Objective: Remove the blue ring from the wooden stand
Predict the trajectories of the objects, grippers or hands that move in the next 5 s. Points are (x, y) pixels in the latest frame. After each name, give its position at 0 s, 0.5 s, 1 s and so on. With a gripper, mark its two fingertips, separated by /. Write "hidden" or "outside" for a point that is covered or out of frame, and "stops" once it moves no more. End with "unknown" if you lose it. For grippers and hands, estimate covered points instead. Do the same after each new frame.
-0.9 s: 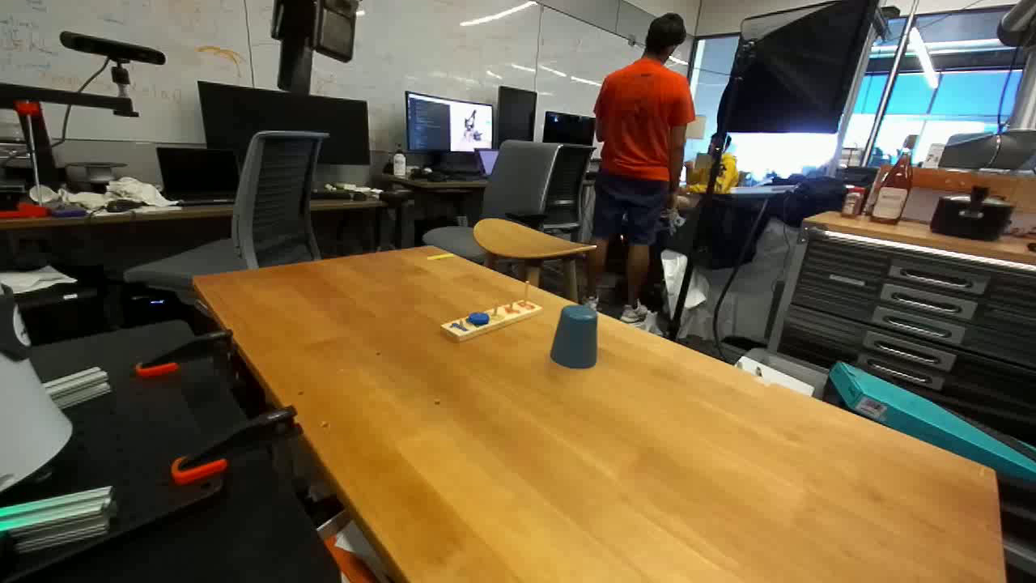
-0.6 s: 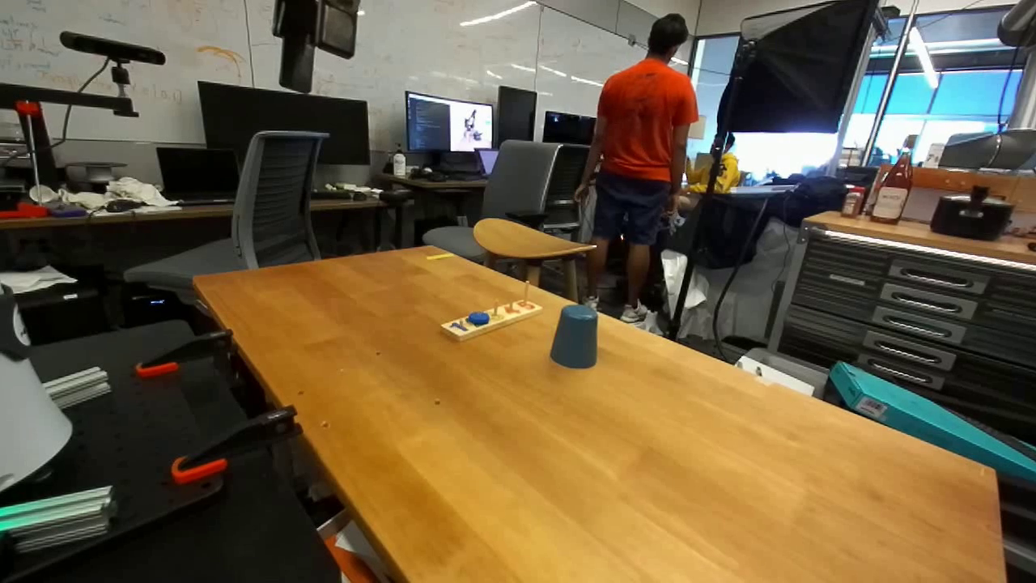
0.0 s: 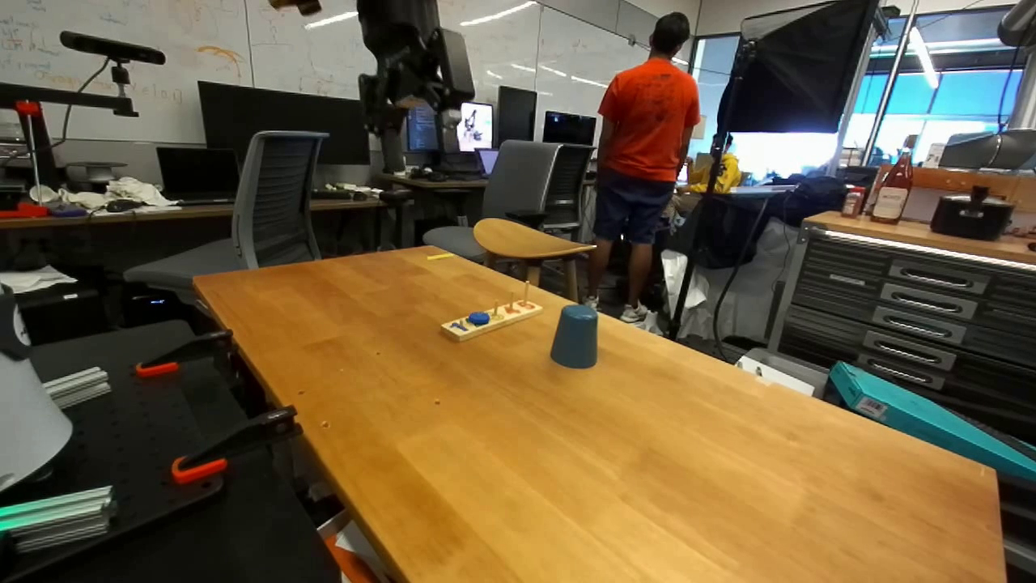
gripper: (451, 159)/(400, 174) (493, 238)/(448, 239) (507, 278)/(468, 271) (502, 291)/(466, 283) (491, 302)/(455, 294) (496, 311)/(461, 303) (487, 322)/(464, 316) (486, 322)/(466, 317) (486, 325)/(454, 313) (490, 325)/(460, 311) (490, 323)/(464, 311)

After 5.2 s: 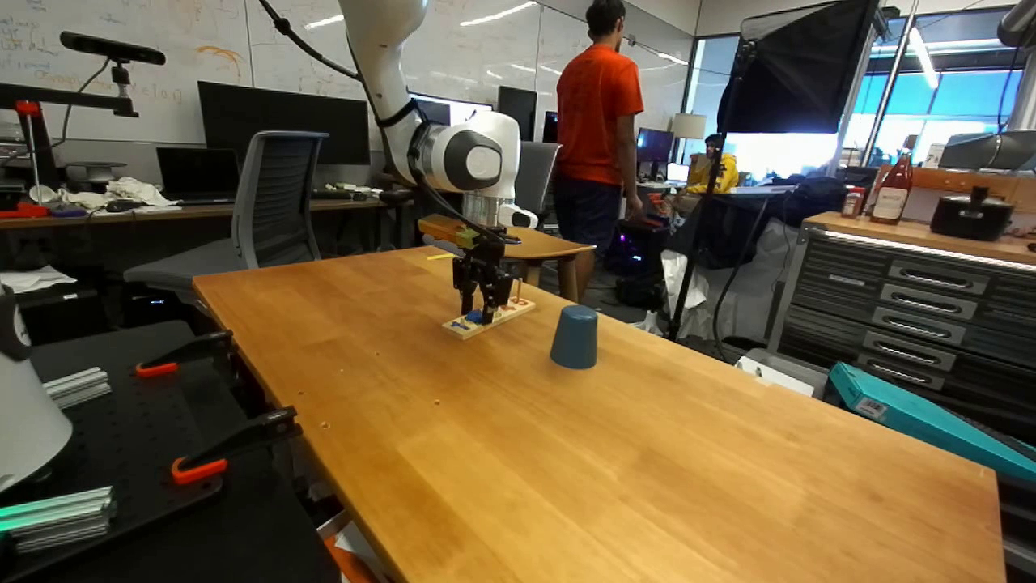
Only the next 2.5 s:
blue ring: (476, 317) (476, 314) (487, 308) (496, 308) (499, 325) (502, 342)
gripper: (487, 324)/(467, 314) (485, 320)/(471, 314) (486, 317)/(472, 311) (513, 309)/(498, 302) (514, 344)/(497, 335) (550, 300)/(514, 288)

